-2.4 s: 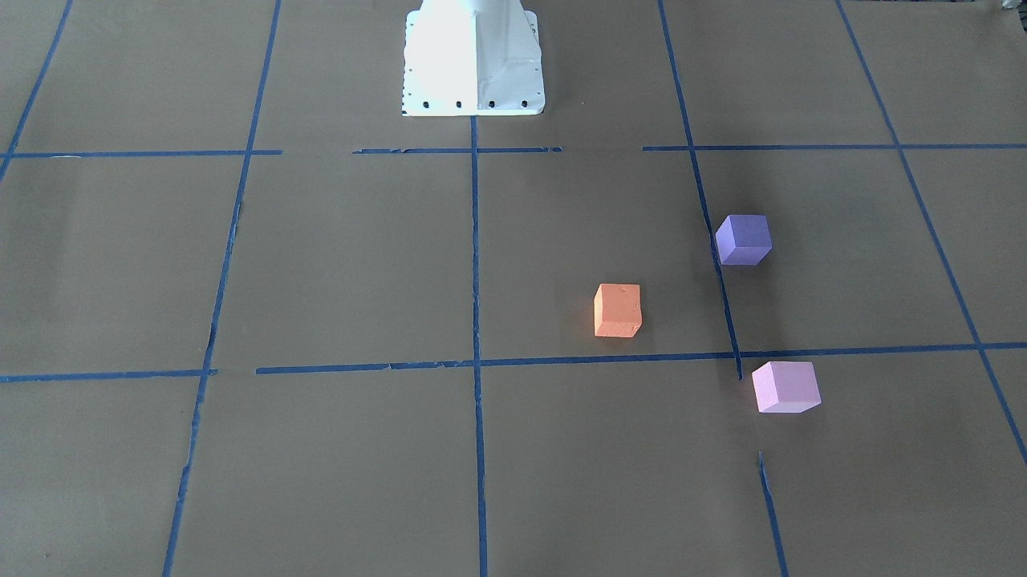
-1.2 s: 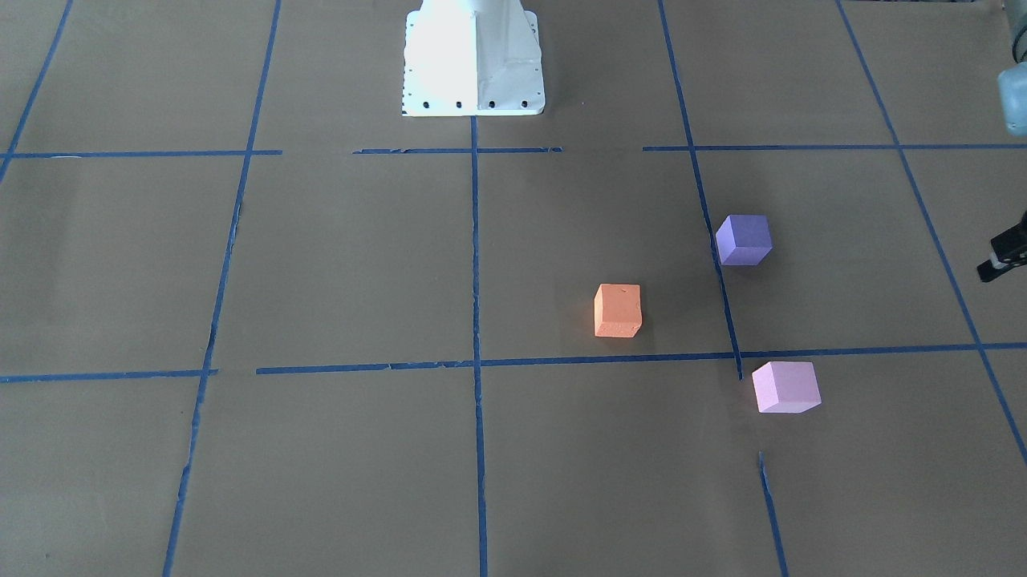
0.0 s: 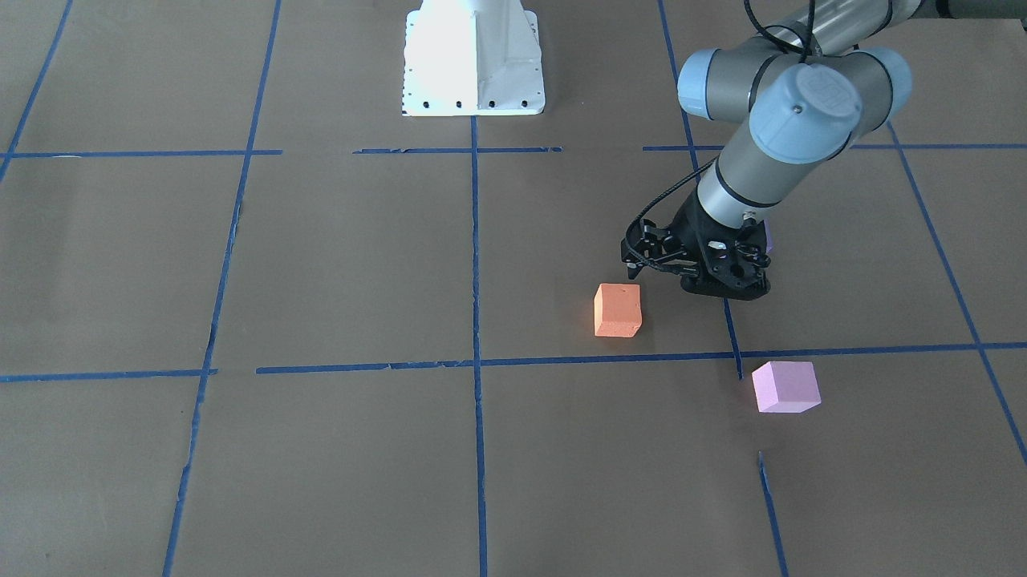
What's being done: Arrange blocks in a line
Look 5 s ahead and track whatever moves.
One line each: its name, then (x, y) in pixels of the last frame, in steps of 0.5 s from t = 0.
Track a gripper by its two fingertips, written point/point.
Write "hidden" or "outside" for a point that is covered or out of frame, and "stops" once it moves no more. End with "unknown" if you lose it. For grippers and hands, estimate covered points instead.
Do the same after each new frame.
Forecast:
orange block: (618, 309) (618, 309) (618, 309) (618, 309) (616, 309) (614, 309) (636, 305) (701, 296) (770, 289) (786, 293) (778, 303)
robot's left gripper: (692, 282)/(631, 273) (668, 290)/(610, 284) (645, 295)/(589, 294) (649, 302)/(593, 302) (648, 307)/(593, 308) (636, 308)/(588, 308) (638, 303)/(602, 302) (733, 294)/(694, 293) (798, 282)/(762, 282) (795, 296)/(761, 296) (785, 303)/(753, 304)

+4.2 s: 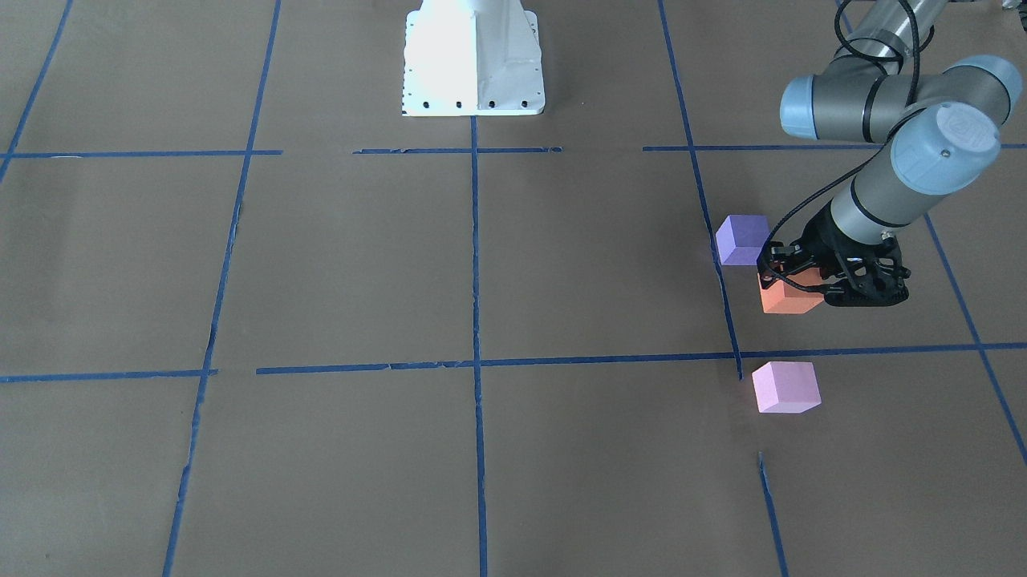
orange block: (791, 287) (783, 296) (776, 305) (768, 306) stops
robot's left gripper: (799, 285)/(763, 284) (793, 300)/(760, 301) (782, 303)/(750, 304) (769, 305)/(737, 305) (770, 304)/(738, 305) (772, 303)/(740, 305) (772, 303)/(742, 305) (778, 303)/(738, 305) (788, 300)/(738, 302) (823, 295)/(770, 296) (878, 291)/(819, 293)

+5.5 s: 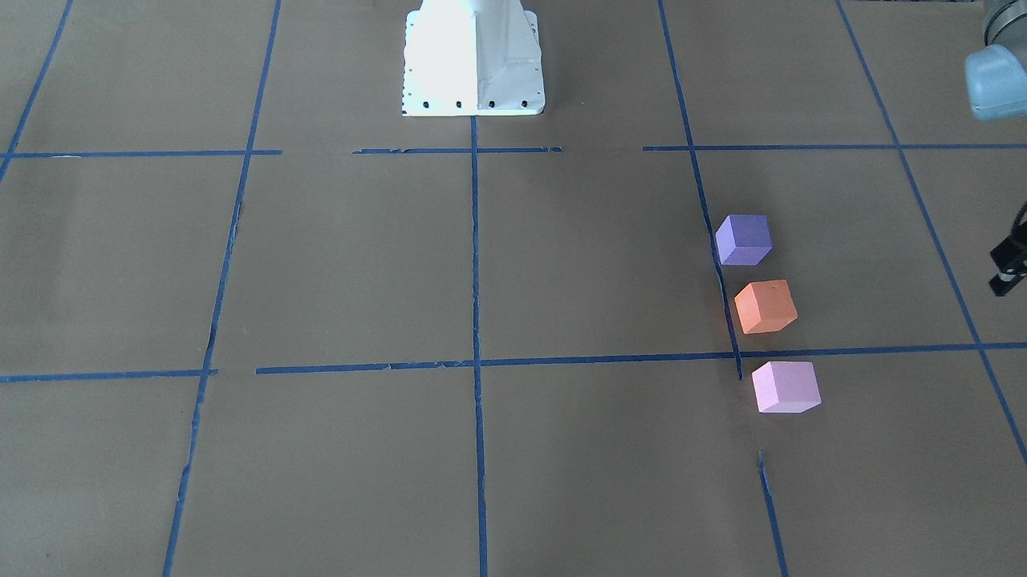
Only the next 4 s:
robot's left gripper: outside/(993, 292) outside outside outside outside outside stops

